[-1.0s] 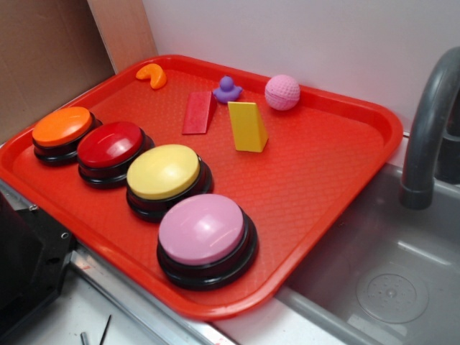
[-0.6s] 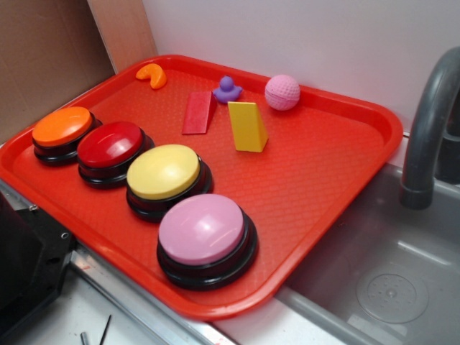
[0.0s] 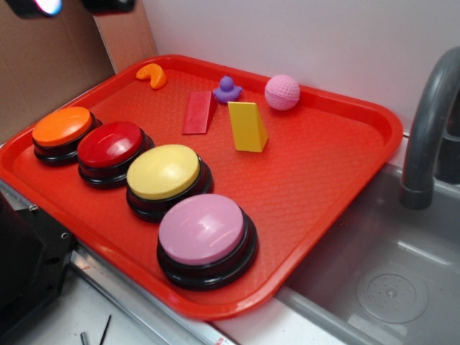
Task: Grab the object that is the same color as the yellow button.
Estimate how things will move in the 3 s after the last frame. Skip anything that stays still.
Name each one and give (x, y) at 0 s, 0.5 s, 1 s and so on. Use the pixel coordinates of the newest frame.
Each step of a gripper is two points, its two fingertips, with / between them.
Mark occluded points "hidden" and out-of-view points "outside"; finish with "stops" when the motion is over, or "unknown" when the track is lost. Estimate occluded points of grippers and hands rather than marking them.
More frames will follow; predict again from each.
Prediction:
yellow wedge block: (248, 128) (248, 128) (248, 128) (249, 127) (248, 122) (247, 116) (245, 110)
robot's right gripper: (55, 15)/(113, 11) (155, 58)/(219, 49) (211, 95)/(272, 90) (224, 115)/(282, 114) (230, 129)/(285, 130) (243, 129)/(286, 130) (227, 109)/(271, 111)

